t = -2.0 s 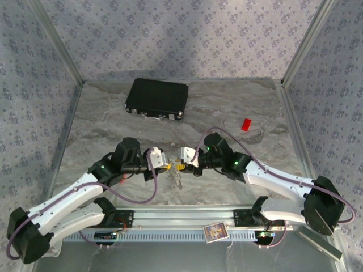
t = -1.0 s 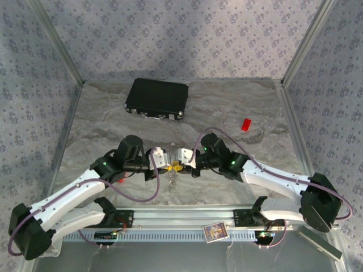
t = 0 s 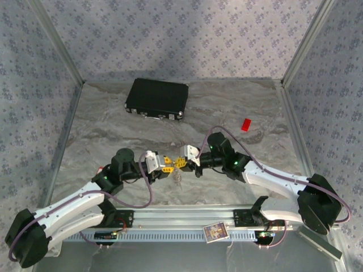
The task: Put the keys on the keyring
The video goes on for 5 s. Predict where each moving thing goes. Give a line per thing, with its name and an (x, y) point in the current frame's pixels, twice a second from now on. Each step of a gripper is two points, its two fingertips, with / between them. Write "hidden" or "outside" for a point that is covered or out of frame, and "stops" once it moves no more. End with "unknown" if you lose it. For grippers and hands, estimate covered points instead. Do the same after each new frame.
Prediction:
robot's left gripper: (173, 163)/(174, 168) (173, 165)/(173, 165) (174, 165)/(174, 165) (174, 166)/(174, 166) (174, 164)/(175, 166) (174, 164)/(174, 165) stops
robot's right gripper: (175, 165)/(175, 165) (175, 165)/(175, 165) (178, 167)/(178, 162) (177, 165)/(177, 165) (176, 165)/(176, 165) (179, 166)/(179, 157) (198, 152)/(204, 148) (216, 157)/(224, 157) (210, 153)/(216, 152) (211, 156)/(216, 155) (212, 155)/(212, 155)

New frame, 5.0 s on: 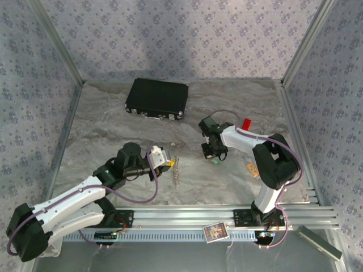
robot's right gripper: (212, 155)/(212, 155) (211, 156)/(213, 156) (212, 157)/(212, 157) (210, 156)/(210, 156) (209, 157)/(210, 157) (209, 158)/(210, 157) (209, 158)/(210, 158) (209, 158)/(210, 158) (210, 159)/(211, 158) (209, 153)/(209, 153) (199, 143)/(199, 142)

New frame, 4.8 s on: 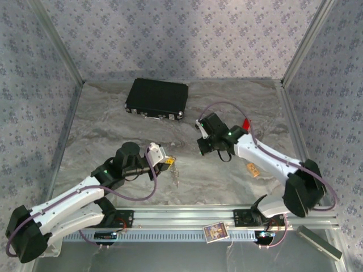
key with green tag: hidden hidden (183, 159) (180, 160) (177, 162) (176, 162) (175, 160) (176, 156) (176, 153) (175, 155) (173, 156)
robot's right gripper: (203, 144)/(203, 144) (193, 147)/(193, 147) (184, 154)/(184, 154) (179, 158)/(179, 158) (176, 158)/(176, 158) (175, 157)/(175, 157) (176, 154)/(176, 154) (176, 151)/(176, 151) (177, 148)/(177, 147) (178, 148)/(178, 148) (173, 153)/(174, 153)

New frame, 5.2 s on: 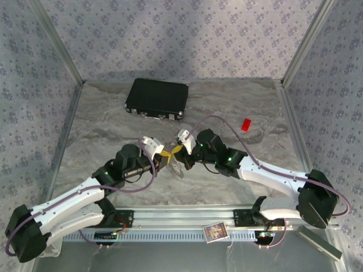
metal plate with keyrings: (175, 165) (175, 166) (173, 168) (166, 168) (166, 168) (166, 168) (166, 168) (166, 168) (165, 168) (164, 161) (158, 158)
key with green tag: (173, 156) hidden hidden (187, 152) hidden (200, 165) stops
robot's left gripper: (170, 155)/(170, 155) (169, 153)/(169, 153) (166, 154)/(167, 154) (156, 148)/(164, 154) (143, 153)/(156, 154) (148, 169)/(159, 168) (154, 182)/(162, 181) (156, 183)/(161, 183) (159, 180)/(160, 180) (158, 163)/(158, 163) (156, 148)/(156, 148)
robot's right gripper: (173, 152)/(173, 152) (172, 148)/(172, 148) (176, 150)/(176, 150) (189, 147)/(190, 147) (204, 160)/(204, 160) (198, 162)/(204, 160) (196, 153)/(204, 151) (196, 155)/(205, 153) (196, 155)/(205, 153) (197, 149)/(206, 147) (203, 144)/(211, 143)

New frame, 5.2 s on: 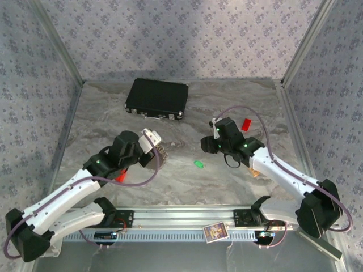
metal plate with keyrings: (156, 158) (163, 163) (172, 170) (171, 172) (170, 174) (172, 175) stops
robot's left gripper: (155, 144)/(155, 144) (163, 154)/(163, 154) (168, 161)/(168, 161) (170, 162)/(170, 162) (171, 163)/(171, 163) (172, 166)/(172, 166) (173, 167)/(173, 167) (173, 165)/(174, 169) (167, 160)/(170, 170) (168, 167)/(169, 173) (170, 170)/(170, 170)
robot's right gripper: (203, 143)/(211, 141) (190, 150)/(195, 144) (175, 162)/(177, 155) (173, 165)/(173, 160) (172, 164)/(172, 163) (175, 169)/(176, 164) (174, 170)/(174, 166) (174, 170)/(174, 169) stops

